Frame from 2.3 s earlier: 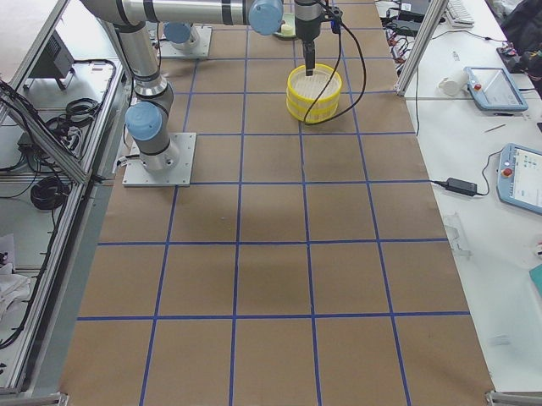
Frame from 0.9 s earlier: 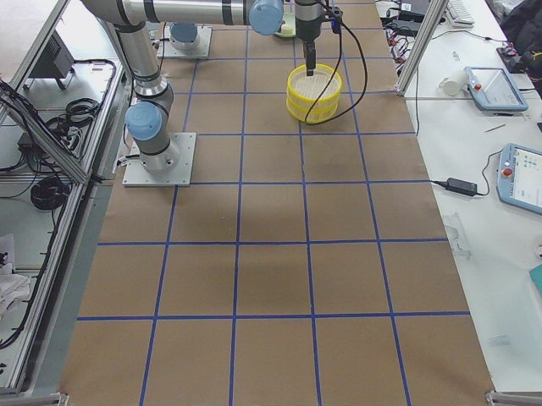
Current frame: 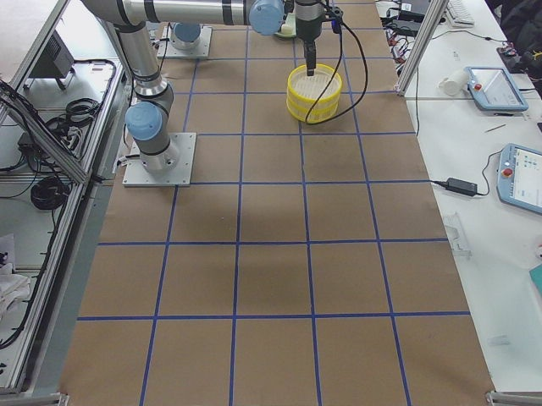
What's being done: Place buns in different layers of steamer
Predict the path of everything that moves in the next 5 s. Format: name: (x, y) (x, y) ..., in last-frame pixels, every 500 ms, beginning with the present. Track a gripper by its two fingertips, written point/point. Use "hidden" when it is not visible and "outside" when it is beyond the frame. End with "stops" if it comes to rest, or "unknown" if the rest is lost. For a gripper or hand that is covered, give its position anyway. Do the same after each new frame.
white bun: (287, 29) (287, 29) (287, 29) hidden hidden hidden (294, 13) (297, 9) (301, 8) (304, 12) (307, 16)
robot's left gripper: (289, 14)/(283, 20) (291, 18)/(285, 25) (291, 23)/(285, 28) (290, 26)/(284, 31) (290, 27)/(284, 31) (289, 28)/(287, 29) (293, 20)/(292, 21) (297, 10)/(296, 11) (303, 10)/(303, 11) (305, 14)/(305, 15) (305, 18)/(306, 19)
robot's right gripper: (307, 59)/(310, 76) (307, 59)/(310, 76) (308, 59)/(311, 76) (308, 62)/(310, 79) (316, 75)/(316, 92) (318, 86)/(317, 103) (318, 93)/(317, 110) (319, 97)/(318, 111) (318, 103)/(318, 109) (318, 104)/(318, 106) (319, 99)/(319, 101)

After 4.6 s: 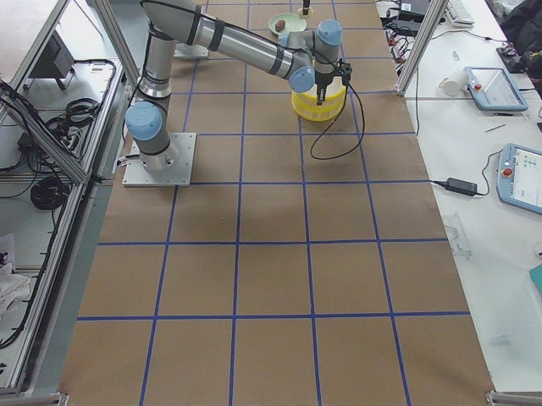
yellow upper steamer layer: (319, 85) (322, 79) (322, 85) (321, 95) (320, 105) (319, 108) (319, 108) (319, 108) (320, 107) (320, 106) (322, 96)
robot's left gripper: (305, 14)/(305, 15) (306, 20)/(306, 21) (313, 31)/(313, 32) (317, 55)/(317, 56) (316, 72)/(317, 73) (319, 78)/(319, 79) (317, 75)/(320, 78) (317, 73)/(321, 77) (318, 71)/(322, 75) (317, 46)/(320, 53) (311, 17)/(317, 26)
robot's right gripper: (319, 103)/(319, 105) (320, 99)/(320, 101) (322, 108)/(321, 110) (322, 124)/(322, 126) (322, 130)/(322, 132) (322, 130)/(322, 132) (322, 130)/(322, 132) (322, 130)/(322, 132) (322, 130)/(322, 132) (322, 129)/(322, 131) (323, 116)/(323, 118)

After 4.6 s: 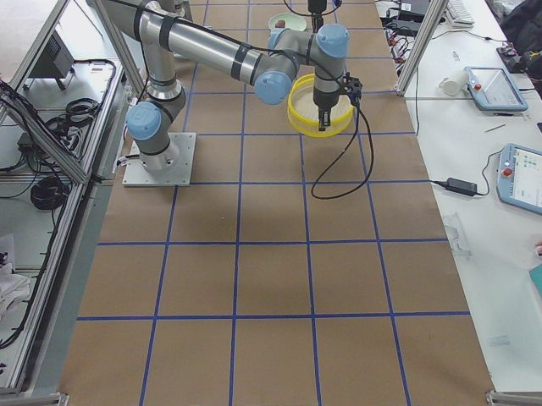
yellow upper steamer layer: (320, 106) (323, 92) (326, 78) (325, 77) (323, 81) stops
robot's left gripper: (315, 37)/(319, 45) (308, 14)/(315, 22) (296, 12)/(306, 19) (284, 12)/(297, 21) (277, 19)/(289, 28) (273, 20)/(285, 30) (273, 21)/(284, 30) (276, 23)/(283, 29) (280, 25)/(281, 26) (287, 18)/(288, 19) (301, 14)/(303, 14)
robot's right gripper: (322, 128)/(322, 130) (323, 109)/(323, 111) (322, 94)/(321, 96) (316, 96)/(316, 98) (314, 100)/(314, 101) (314, 100)/(314, 102) (313, 100)/(313, 102) (313, 101)/(312, 102) (313, 100)/(312, 102) (314, 99)/(312, 103) (316, 95)/(313, 102)

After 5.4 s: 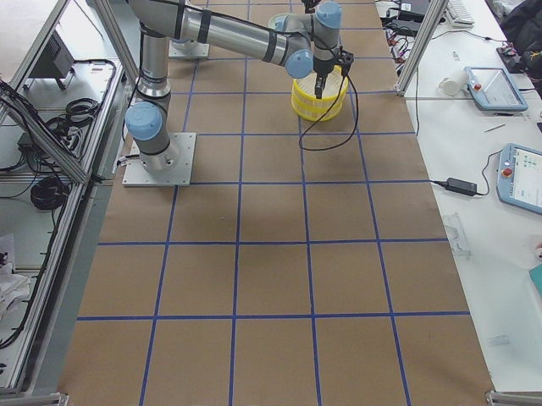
brown bun: hidden hidden hidden (318, 58) (315, 66) (313, 75) (314, 79) (315, 82) stops
robot's left gripper: (307, 15)/(308, 16) (313, 17)/(315, 17) (319, 31)/(320, 31) (316, 54)/(317, 55) (315, 67)/(316, 68) (311, 70)/(318, 72) (311, 61)/(320, 65) (307, 35)/(314, 42) (306, 4)/(311, 11) outside outside
robot's right gripper: (321, 90)/(319, 99) (318, 93)/(316, 103) (308, 79)/(307, 91) (306, 61)/(305, 79) (305, 60)/(303, 78) (305, 61)/(303, 79) (305, 62)/(304, 80) (306, 62)/(306, 79) (310, 61)/(309, 79) stops

